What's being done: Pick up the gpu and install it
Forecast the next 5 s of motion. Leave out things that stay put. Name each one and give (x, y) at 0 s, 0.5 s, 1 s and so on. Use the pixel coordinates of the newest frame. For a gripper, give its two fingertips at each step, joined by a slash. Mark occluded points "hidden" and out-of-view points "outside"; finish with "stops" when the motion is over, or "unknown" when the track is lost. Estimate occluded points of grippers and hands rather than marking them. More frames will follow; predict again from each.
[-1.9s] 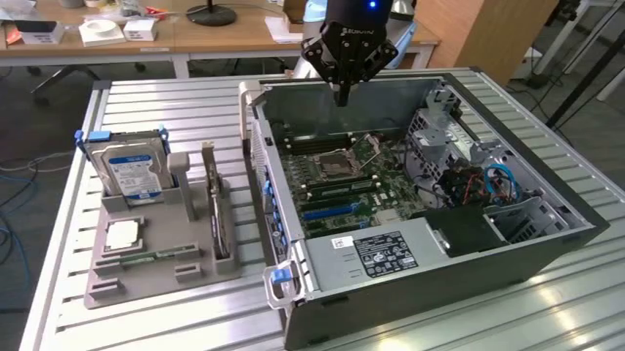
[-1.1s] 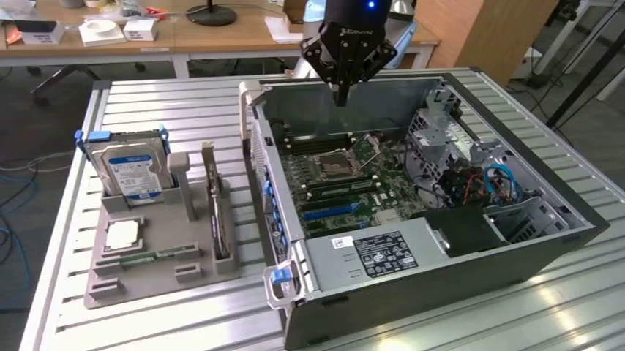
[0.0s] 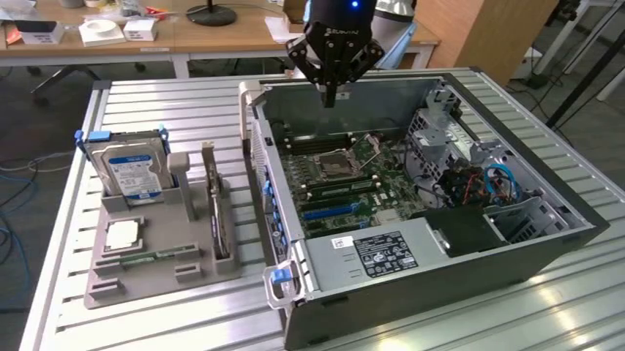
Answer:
gripper: (326, 107)/(326, 107) (318, 108)/(318, 108) (309, 109)/(308, 109) (298, 109)/(298, 109) (288, 110)/(288, 110) (278, 111)/(278, 111) (267, 113)/(267, 113) (256, 114)/(256, 114) (245, 115)/(245, 115) (236, 116)/(236, 116) (227, 117)/(227, 117)

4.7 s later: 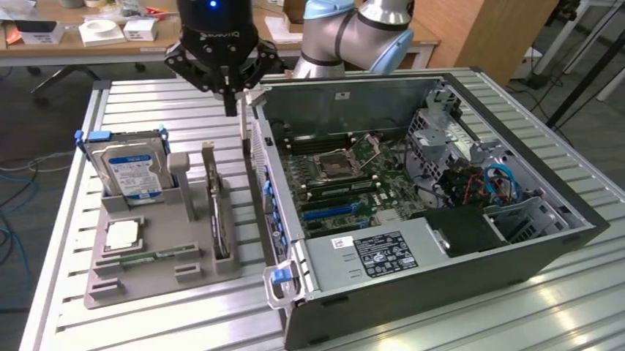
gripper: (232, 116)/(232, 116) (224, 117)/(224, 117) (216, 118)/(216, 118) (210, 119)/(210, 119) (206, 120)/(206, 120) (206, 121)/(206, 121) (206, 125)/(206, 125) (205, 129)/(205, 129) (205, 133)/(204, 133) (204, 137)/(204, 137) (203, 140)/(203, 140)

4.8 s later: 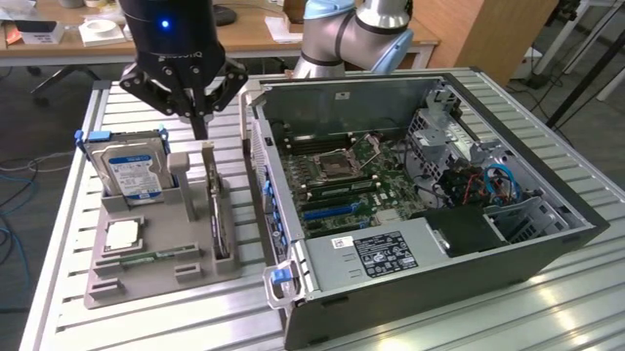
gripper: (203, 139)/(203, 139) (203, 140)/(203, 140) (203, 140)/(203, 140) (203, 140)/(203, 140) (209, 140)/(196, 141) (216, 139)/(189, 141) (216, 140)/(190, 142) (217, 143)/(191, 146) (217, 147)/(192, 150) (218, 151)/(193, 154) (219, 155)/(194, 158)

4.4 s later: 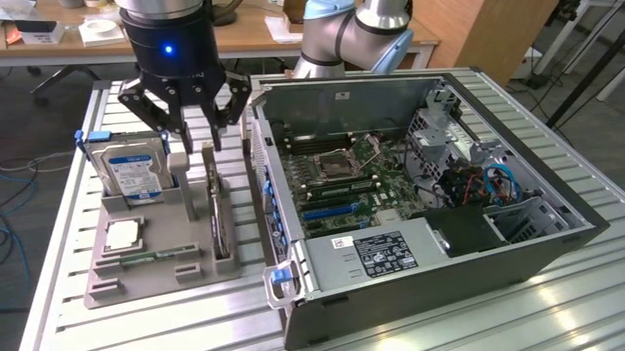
gripper: (218, 150)/(193, 153) (219, 154)/(194, 157) (219, 157)/(195, 160) (220, 161)/(196, 164) (221, 164)/(196, 167) (221, 168)/(197, 170) (222, 171)/(198, 174) (222, 174)/(199, 177) (222, 177)/(199, 179) stops

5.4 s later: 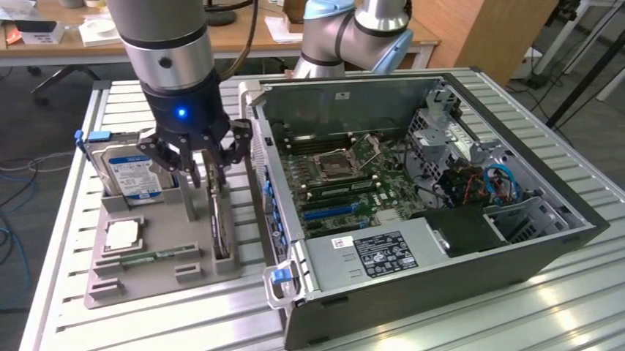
gripper: (223, 183)/(201, 186) (223, 185)/(201, 188) (224, 187)/(202, 190) (224, 187)/(202, 190) (223, 187)/(201, 190) (223, 187)/(201, 190) (223, 189)/(201, 192) (223, 191)/(201, 194) (224, 193)/(202, 196) stops

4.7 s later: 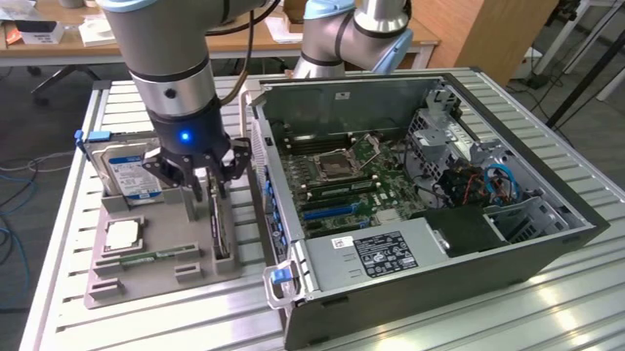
gripper: (224, 196)/(203, 199) (224, 197)/(203, 200) (223, 198)/(202, 201) (223, 198)/(201, 201) (223, 200)/(202, 203) (223, 203)/(202, 206) (224, 203)/(203, 206) (224, 205)/(203, 209) (224, 206)/(203, 209) stops

